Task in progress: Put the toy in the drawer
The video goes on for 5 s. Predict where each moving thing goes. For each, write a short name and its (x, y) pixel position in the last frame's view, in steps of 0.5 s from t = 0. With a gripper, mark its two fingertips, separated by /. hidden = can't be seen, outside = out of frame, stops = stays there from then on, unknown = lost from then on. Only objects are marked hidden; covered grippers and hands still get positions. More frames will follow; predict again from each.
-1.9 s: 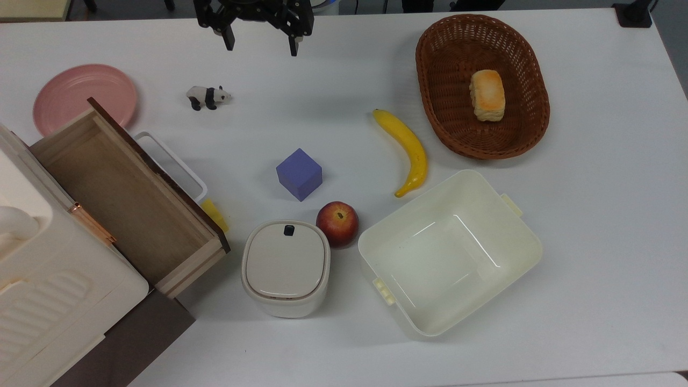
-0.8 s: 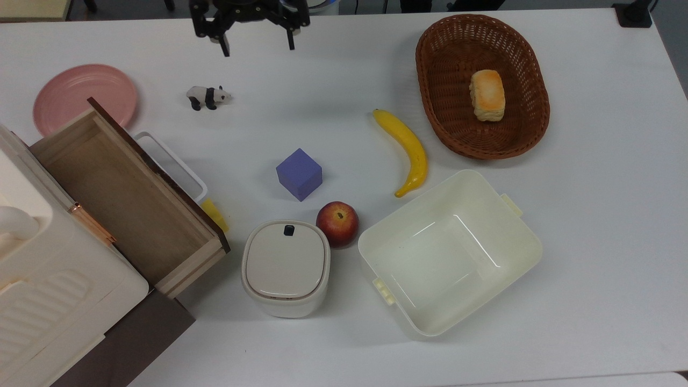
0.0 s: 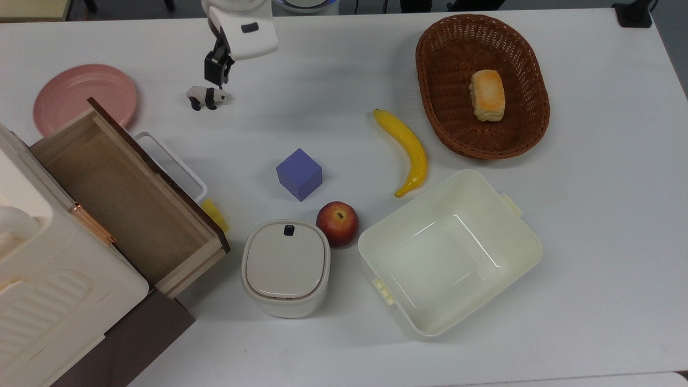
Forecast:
gripper: (221, 77)/(245, 36) (203, 75)/(222, 35) (179, 68)/(199, 31) (188, 91)/(204, 54) (184, 103)/(201, 66) (191, 112)/(206, 76) (194, 115)/(209, 78) (193, 114)/(206, 81) (196, 108)/(201, 93) stops

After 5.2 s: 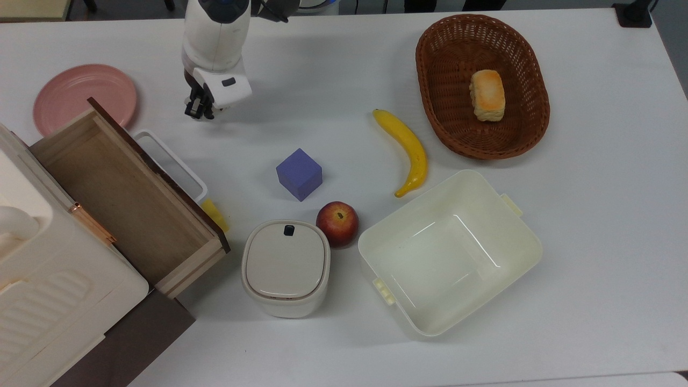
toy panda: (205, 106) (210, 119) (216, 127) (211, 127) (178, 124) (128, 134) (105, 157) (127, 180) (128, 190) stops
gripper: (197, 113)/(202, 98) (198, 124)/(209, 111) (201, 131)/(217, 120) (197, 132)/(217, 122) (163, 124)/(183, 117) (118, 132)/(140, 126) (68, 148)/(91, 144) (72, 153)/(102, 147) (81, 159)/(122, 150) (149, 117)/(212, 102) (243, 82)/(304, 80)

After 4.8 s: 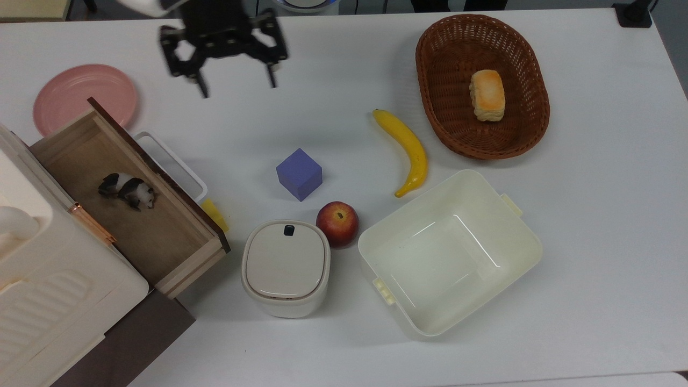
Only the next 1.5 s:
gripper: (209, 93)/(271, 83) (255, 71)/(313, 77) (240, 52)/(297, 62) (234, 37)/(292, 45)

